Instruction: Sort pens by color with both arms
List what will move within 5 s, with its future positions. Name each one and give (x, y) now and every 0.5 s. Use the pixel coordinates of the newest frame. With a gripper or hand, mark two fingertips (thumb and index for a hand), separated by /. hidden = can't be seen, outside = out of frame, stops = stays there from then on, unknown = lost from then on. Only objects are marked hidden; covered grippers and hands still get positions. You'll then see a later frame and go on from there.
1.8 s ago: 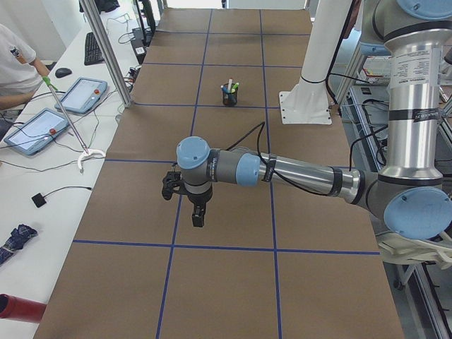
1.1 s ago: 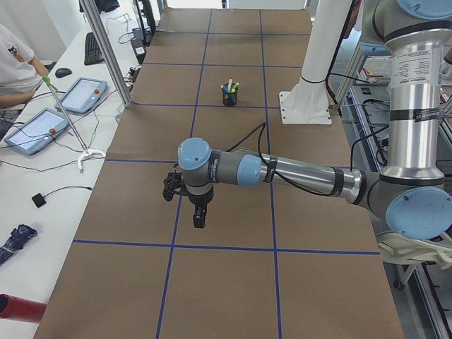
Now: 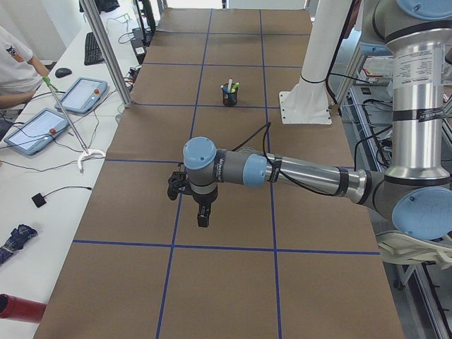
robot's right gripper: (224, 8)/(224, 3) (223, 16)/(220, 12) (221, 27)/(217, 24) (219, 43)/(218, 40) (221, 60)/(220, 56) (222, 77)/(220, 71) (218, 88)/(216, 82) (221, 87)/(219, 83) stops

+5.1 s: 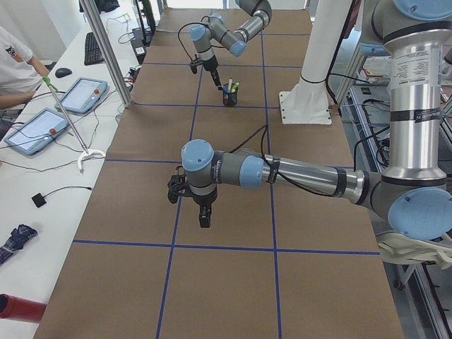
blue pen: (227, 95) (227, 95) (227, 95) (228, 95) (228, 95) (222, 83) (216, 70) (209, 57) (194, 48) (179, 42) (174, 49)
robot's right gripper: (221, 90)/(220, 86) (222, 90)/(221, 86) (222, 90)/(222, 86) (223, 89)/(222, 86) (223, 89)/(223, 87) (224, 85)/(223, 84) (217, 69)/(217, 67) (205, 45)/(204, 44) (194, 40)/(193, 39) (181, 31)/(181, 30) (175, 40)/(175, 39)

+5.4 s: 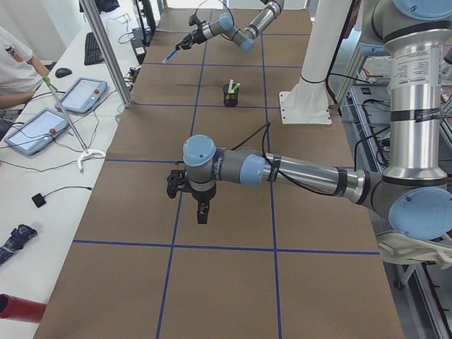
blue pen: (170, 55) (176, 60) (183, 65) (186, 68) (187, 70) (188, 72) (189, 75) stops
robot's left gripper: (204, 220)/(207, 197) (204, 220)/(207, 197) (203, 217)/(206, 194) (203, 215)/(206, 192) (203, 214)/(206, 191) (203, 213)/(205, 190) (204, 201)/(205, 179) (207, 159)/(205, 140) (215, 118)/(211, 103) (224, 93)/(219, 81) (224, 78)/(219, 67)
robot's right gripper: (177, 49)/(177, 48) (181, 55)/(182, 54) (189, 61)/(189, 59) (193, 64)/(193, 62) (194, 65)/(194, 61) (195, 64)/(196, 56) (193, 55)/(194, 49) (191, 41)/(192, 37) (195, 28)/(196, 26) (200, 23)/(200, 21) (203, 23)/(203, 21)

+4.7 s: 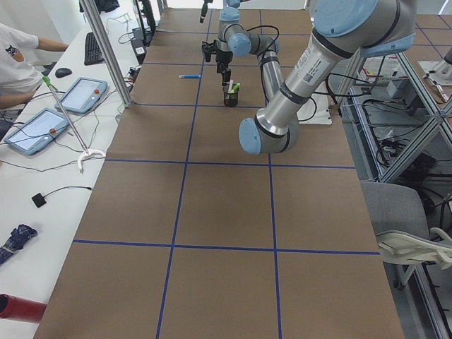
white marker with red cap: (229, 91) (229, 91) (229, 91) (229, 91) (229, 91) (229, 91) (229, 91) (229, 91) (229, 91) (225, 88) (216, 80)
robot's left gripper: (224, 86)/(219, 74) (224, 75)/(219, 64) (224, 69)/(219, 60) (228, 73)/(222, 66) (230, 77)/(224, 72) (232, 81)/(228, 76) (233, 81)/(228, 77) (232, 84)/(229, 81) (232, 84)/(230, 83) (232, 80)/(232, 80) (228, 69)/(228, 68)

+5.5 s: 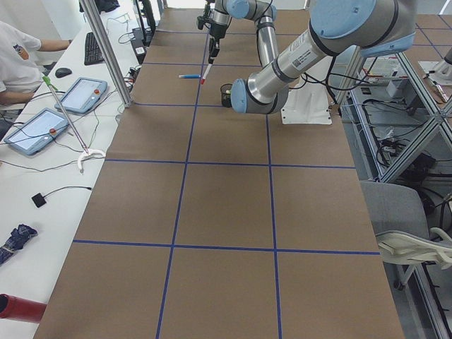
white marker with red cap: (206, 73) (192, 76) (178, 80) (173, 82) (177, 83) (181, 84) (182, 86) (183, 88) (184, 90) (184, 90) hidden
robot's left gripper: (207, 65)/(207, 63) (182, 74)/(182, 71) (174, 78)/(174, 75) (180, 77)/(180, 75) (183, 79)/(184, 77) (186, 80)/(186, 78) (187, 82)/(188, 76) (184, 77)/(186, 67) (176, 83)/(180, 73) (169, 103)/(176, 92) (161, 126)/(170, 113)
robot's right gripper: (204, 23)/(204, 20) (203, 23)/(203, 20) (203, 24)/(202, 21) (203, 24)/(202, 21) (203, 24)/(202, 21) (203, 25)/(202, 21) (203, 25)/(202, 22) (201, 25)/(201, 22) (199, 31)/(200, 29) (203, 48)/(205, 46) (221, 70)/(224, 66)

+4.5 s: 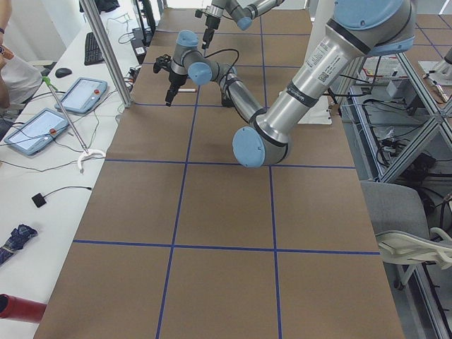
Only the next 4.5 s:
green highlighter: hidden hidden (230, 94) (230, 94) (230, 94) (229, 94) (227, 92) (225, 90) (220, 80) (212, 63)
hand on the left: outside outside outside outside outside (39, 65)/(38, 75) (38, 66)/(37, 76) (36, 67)/(36, 78) (34, 71)/(35, 81) (33, 76)/(33, 86)
hand on the right: outside outside outside outside outside (32, 57)/(42, 63) (31, 59)/(41, 64) (30, 61)/(40, 66) (32, 65)/(41, 70) (35, 72)/(42, 77)
robot's left gripper: (169, 105)/(175, 94) (160, 128)/(169, 115) (155, 144)/(165, 128) (155, 143)/(165, 128) (156, 142)/(166, 127) (156, 142)/(166, 126) (156, 142)/(166, 126) (156, 142)/(166, 126) stops
robot's right gripper: (204, 49)/(206, 48) (224, 73)/(227, 68) (238, 86)/(239, 77) (240, 88)/(238, 79) (237, 90)/(235, 81) (236, 90)/(234, 82) (234, 88)/(234, 85) (232, 85)/(231, 83) (223, 72)/(223, 70) (217, 52)/(217, 50)

